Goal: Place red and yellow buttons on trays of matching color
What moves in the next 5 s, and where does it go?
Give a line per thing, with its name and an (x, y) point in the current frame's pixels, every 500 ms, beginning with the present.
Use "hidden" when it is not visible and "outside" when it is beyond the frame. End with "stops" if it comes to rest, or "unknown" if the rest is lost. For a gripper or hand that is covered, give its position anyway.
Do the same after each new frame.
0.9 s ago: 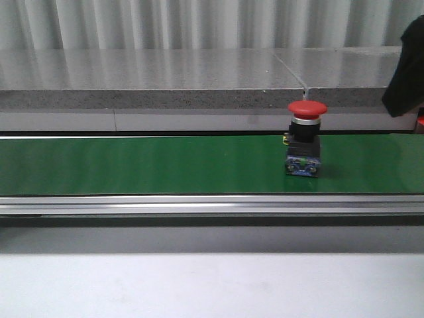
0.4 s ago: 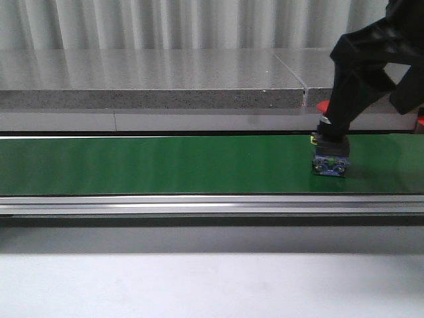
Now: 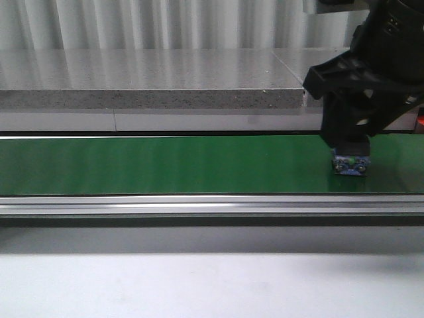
red mushroom push button: (352, 138) (421, 36) hidden hidden hidden hidden hidden hidden hidden hidden hidden

